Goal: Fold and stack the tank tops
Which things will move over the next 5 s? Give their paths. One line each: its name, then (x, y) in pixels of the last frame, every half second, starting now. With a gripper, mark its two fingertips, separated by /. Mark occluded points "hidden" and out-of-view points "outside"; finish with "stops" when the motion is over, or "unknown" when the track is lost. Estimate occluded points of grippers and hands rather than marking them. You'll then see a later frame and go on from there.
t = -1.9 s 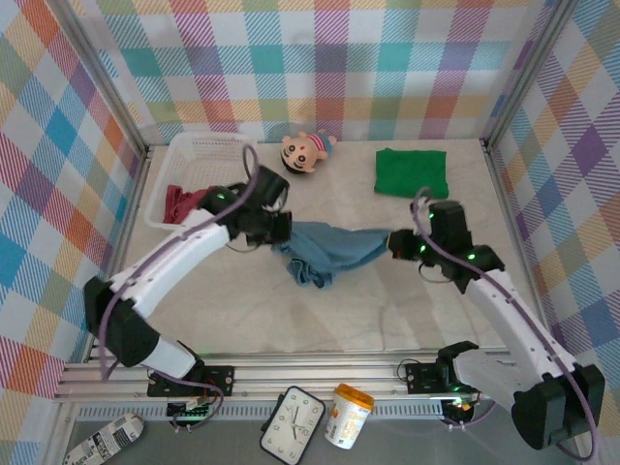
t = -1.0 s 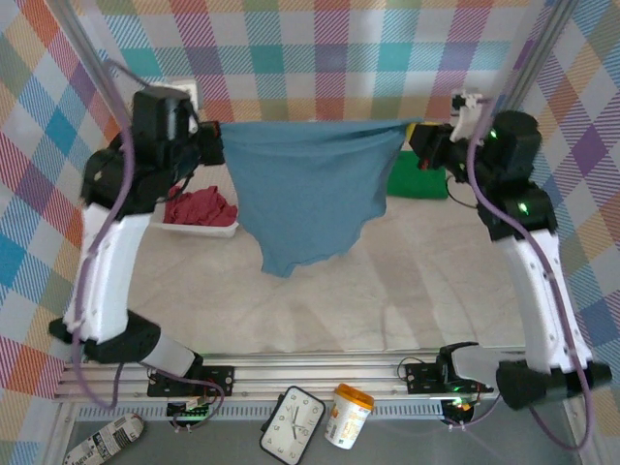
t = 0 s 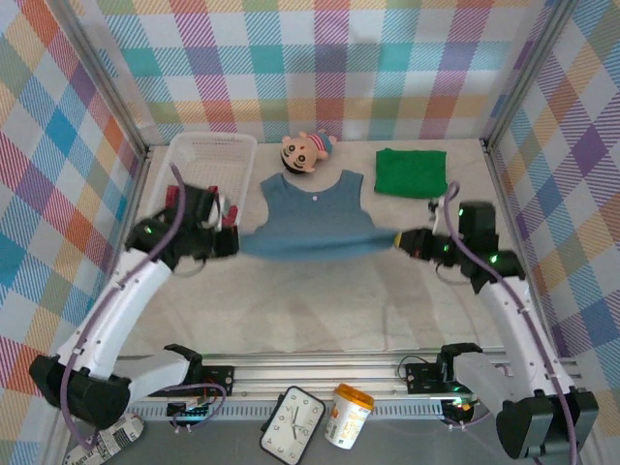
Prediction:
blue tank top: (315, 222) (319, 260) (317, 271) (317, 271) (314, 271) (308, 264) (307, 261) (328, 269) (342, 275) stops
robot's left gripper: (235, 244)/(235, 244) (249, 314)/(250, 314) (231, 323)/(244, 318) (251, 294)/(269, 291) (252, 284)/(269, 282) (255, 247)/(271, 248) (269, 269)/(288, 268) (263, 287)/(281, 286) (282, 264)/(301, 265) (261, 287)/(278, 284) (276, 271)/(276, 271)
robot's right gripper: (397, 238)/(398, 239) (390, 304)/(393, 306) (398, 313)/(409, 321) (369, 273)/(380, 281) (347, 276)/(358, 281) (326, 284)/(339, 288) (342, 233)/(355, 234) (360, 265)/(373, 269) (380, 278)/(395, 285) (344, 252)/(359, 254) (345, 256)/(360, 258)

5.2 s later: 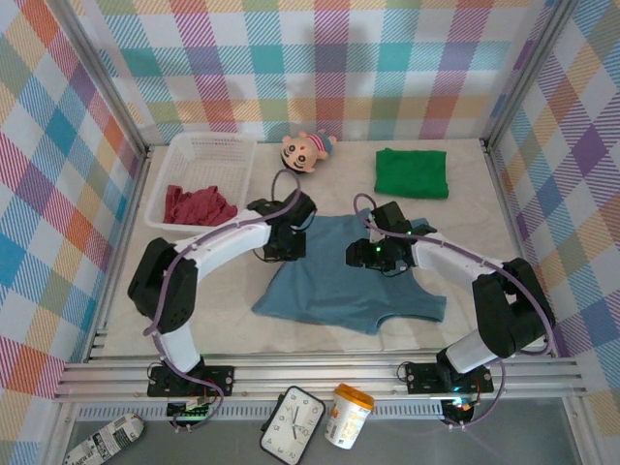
blue tank top: (345, 273) (351, 274) (351, 274) (351, 274) (350, 274) (344, 273) (331, 274) (325, 274) stops
robot's left gripper: (290, 257)/(290, 257) (315, 281)/(327, 285) (258, 297)/(278, 298) (263, 304)/(278, 301) (268, 311)/(281, 308) (261, 315)/(275, 312) (237, 326)/(254, 324) (246, 293)/(263, 289) (245, 287)/(261, 283) (234, 283)/(253, 279) (265, 247)/(284, 244)
robot's right gripper: (349, 260)/(365, 262) (368, 251)/(382, 256) (339, 236)/(353, 237) (283, 238)/(293, 235) (270, 235)/(280, 233) (275, 214)/(285, 215) (270, 196)/(280, 199) (293, 206)/(305, 209) (328, 260)/(340, 263) (336, 255)/(349, 258) (380, 234)/(398, 237)

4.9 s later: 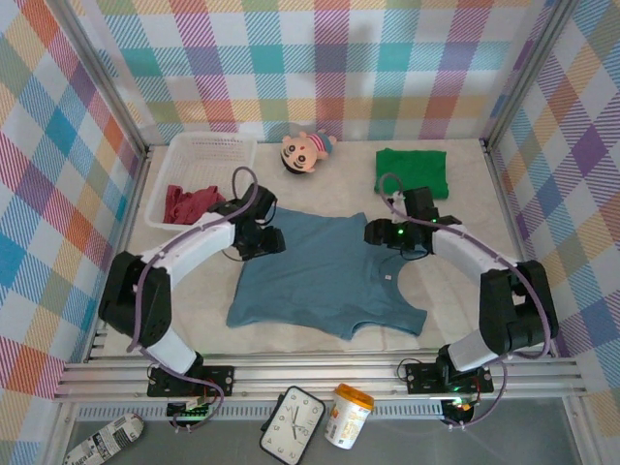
blue tank top: (325, 273) (325, 273) (325, 273) (341, 267) (341, 267) (341, 267) (341, 266) (340, 268) (340, 271) (340, 276) (340, 279)
robot's left gripper: (259, 253)/(278, 249) (276, 223)/(294, 221) (264, 209)/(282, 209) (268, 204)/(284, 204) (277, 200)/(288, 199) (285, 198)/(287, 198) (287, 196)/(287, 196) (286, 196)/(286, 196) (283, 204)/(283, 204) (278, 216)/(278, 216) (267, 232)/(275, 234)
robot's right gripper: (367, 236)/(384, 239) (393, 226)/(410, 228) (380, 240)/(395, 244) (398, 237)/(413, 241) (384, 207)/(399, 206) (375, 215)/(387, 212) (377, 213)/(380, 213) (375, 219)/(377, 218) (377, 228)/(380, 226) (373, 243)/(377, 240) (371, 263)/(379, 255)

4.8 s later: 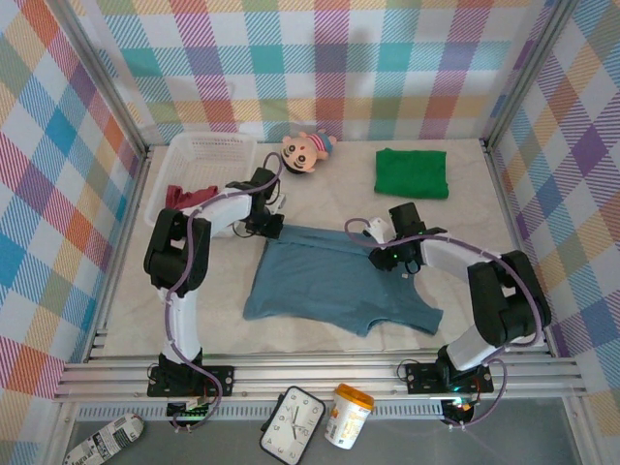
robot's left gripper: (272, 233)/(275, 234) (261, 224)/(276, 227) (314, 227)/(331, 231) (342, 246)/(358, 251) (341, 250)/(357, 255) (341, 249)/(356, 255) (340, 249)/(355, 254) (338, 252)/(353, 258) (334, 256)/(349, 261) (326, 243)/(341, 247) (322, 234)/(336, 237)
robot's right gripper: (373, 259)/(379, 253) (377, 260)/(391, 249) (423, 223)/(441, 230) (411, 229)/(422, 238) (410, 235)/(418, 242) (415, 234)/(416, 235) (418, 253)/(418, 254) (422, 260)/(425, 266) (438, 258)/(439, 263) (420, 251)/(422, 256) (421, 243)/(423, 247)

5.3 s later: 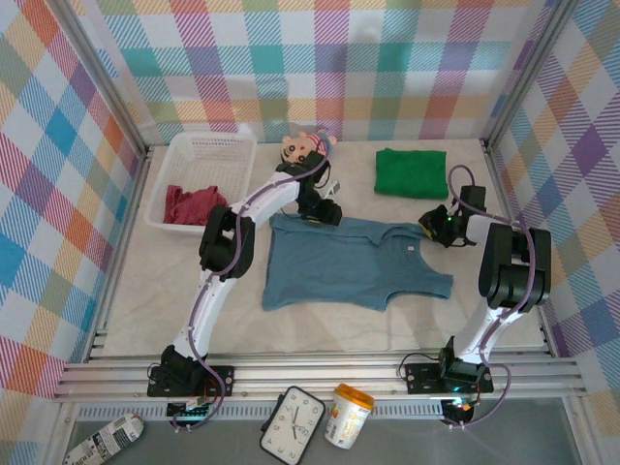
robot's left gripper: (320, 220)/(335, 223) (276, 248)/(294, 249) (266, 301)/(280, 297) (266, 305)/(278, 301) (266, 304)/(268, 304) (263, 295)/(263, 295) (266, 276)/(266, 276) (267, 268)/(267, 268) (260, 260)/(269, 259) (278, 264)/(293, 263) (284, 278)/(298, 279)
robot's right gripper: (420, 223)/(424, 228) (375, 222)/(390, 219) (374, 309)/(382, 293) (376, 317)/(380, 303) (375, 306)/(375, 305) (378, 307)/(378, 306) (378, 293)/(378, 292) (377, 281)/(378, 281) (376, 279)/(379, 276) (384, 269)/(394, 262) (398, 261)/(417, 258)

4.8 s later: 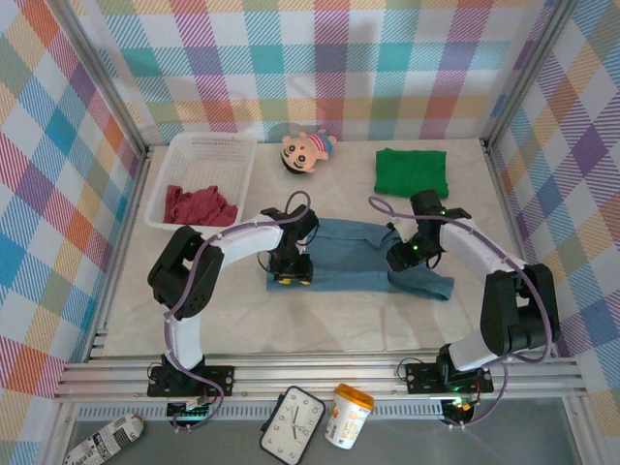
robot's left gripper: (290, 281)/(304, 282) (275, 272)/(289, 273) (275, 272)/(289, 273) (275, 272)/(289, 273) (274, 272)/(288, 274) (274, 272)/(288, 274) (274, 273)/(288, 275) (273, 273)/(288, 275) (283, 247)/(298, 249) (281, 225)/(294, 228) (273, 247)/(286, 249)
robot's right gripper: (393, 264)/(407, 257) (420, 257)/(441, 267) (435, 295)/(447, 308) (437, 295)/(438, 297) (438, 284)/(439, 285) (435, 269)/(438, 277) (432, 260)/(436, 271) (433, 267)/(435, 274) (440, 262)/(445, 272) (406, 279)/(412, 289) (412, 263)/(418, 269)

